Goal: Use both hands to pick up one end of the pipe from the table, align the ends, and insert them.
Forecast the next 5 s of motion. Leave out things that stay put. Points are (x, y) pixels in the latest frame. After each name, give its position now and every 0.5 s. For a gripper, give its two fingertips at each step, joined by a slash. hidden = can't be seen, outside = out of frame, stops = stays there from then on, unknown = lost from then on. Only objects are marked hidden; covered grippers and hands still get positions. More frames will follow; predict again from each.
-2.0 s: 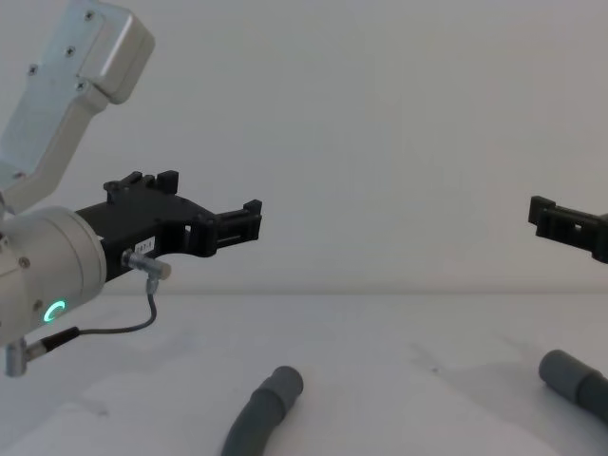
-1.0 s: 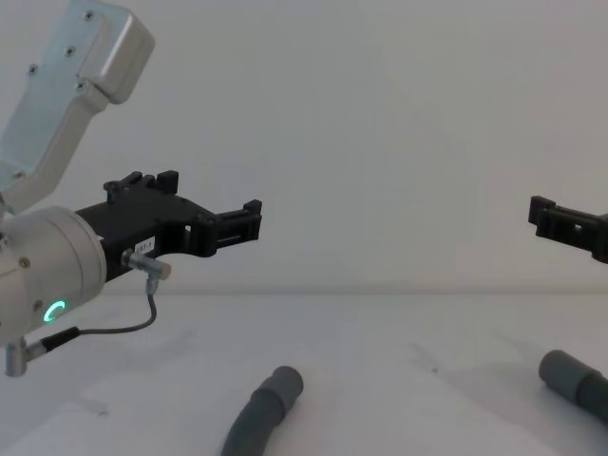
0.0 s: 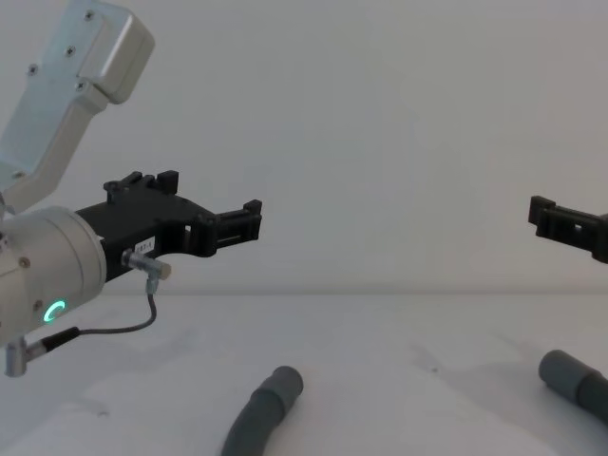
left gripper: (171, 179)/(255, 208) (171, 179)/(255, 209) (170, 188)/(254, 219) (175, 224)/(258, 257) (209, 268)/(292, 304) (224, 310)/(305, 343) (235, 351)/(312, 380) (238, 370)/(312, 397) (236, 375)/(307, 399) (234, 379)/(303, 402) (235, 381)/(303, 404)

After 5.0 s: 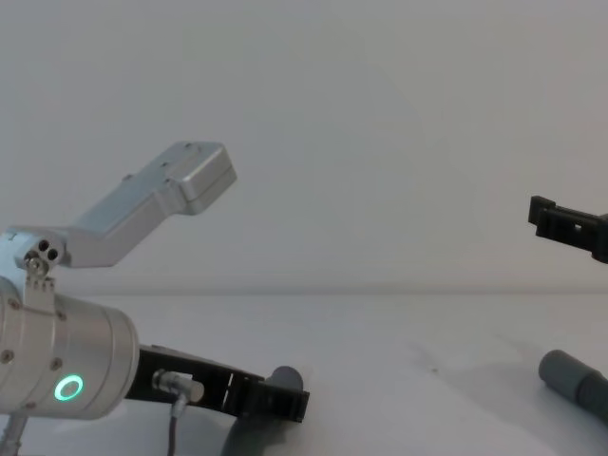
gray hose with white connector: (260, 416) (248, 415) (233, 407) stops
left gripper: (235, 381)/(303, 404) (248, 386)/(293, 401) (262, 387)/(278, 397) stops
right gripper: (535, 209)/(606, 193) (535, 209)/(606, 193) (535, 209)/(606, 193) (532, 224)/(606, 207) (532, 252)/(606, 234) (540, 305)/(606, 285) (549, 349)/(606, 326) (553, 378)/(606, 353) (556, 397)/(606, 371) (556, 401)/(606, 375) (555, 405)/(606, 378)

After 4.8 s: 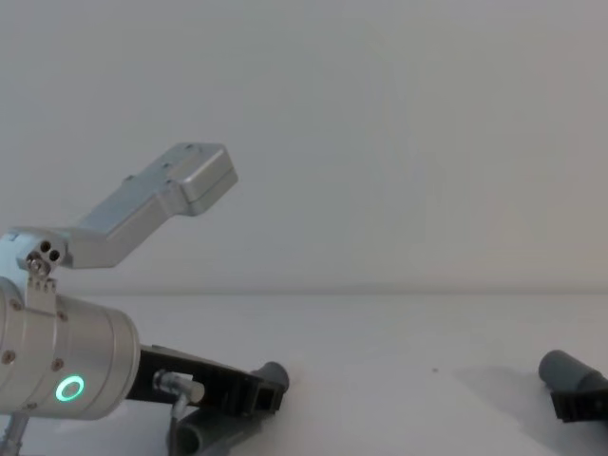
gray hose with white connector: (233, 407) (233, 407) (233, 407) (233, 407) (234, 407) (247, 369) (252, 335) (255, 307) (268, 294) (280, 301) (287, 312)
gray hose with socket end: (587, 390) (587, 390) (588, 389) (589, 389) (589, 385) (591, 344) (593, 320) (592, 306) (577, 305) (559, 319) (543, 330)
left gripper: (262, 387)/(278, 397) (262, 387)/(278, 397) (262, 387)/(278, 397) (262, 387)/(278, 397) (263, 387)/(279, 397) (275, 349)/(294, 363) (278, 313)/(301, 333) (280, 283)/(305, 310) (297, 265)/(319, 299) (313, 275)/(331, 313) (322, 286)/(336, 325)
right gripper: (556, 404)/(606, 377) (555, 406)/(606, 378) (574, 403)/(606, 382) (587, 401)/(606, 385) (588, 399)/(606, 382) (592, 361)/(606, 340) (600, 339)/(606, 314) (605, 326)/(606, 298) (584, 327)/(599, 294) (557, 337)/(569, 300) (540, 349)/(548, 308)

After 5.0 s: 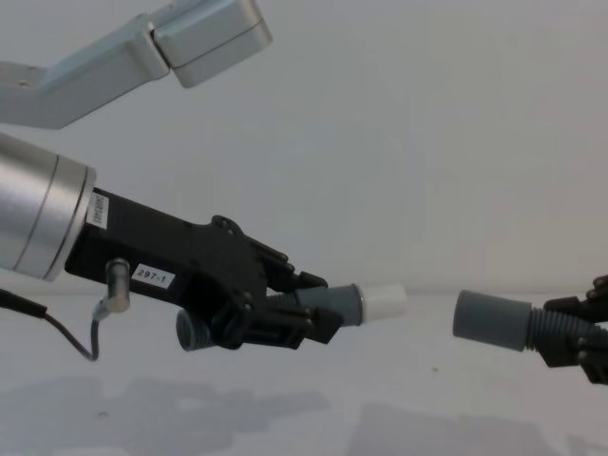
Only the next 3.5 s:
gray hose with white connector: (287, 312) (295, 318) (296, 317) (298, 320) (302, 326) (307, 333) (313, 341) (316, 346)
gray hose with socket end: (543, 330) (534, 338) (534, 348) (532, 356) stops
left gripper: (322, 286)/(336, 325) (329, 294)/(342, 333) (331, 293)/(344, 333) (334, 296)/(345, 338) (338, 301)/(349, 345) (345, 308)/(355, 354) (352, 316)/(362, 362) (356, 320)/(366, 368)
right gripper: (540, 349)/(548, 308) (527, 358)/(535, 314) (530, 368)/(535, 323) (527, 376)/(532, 330) stops

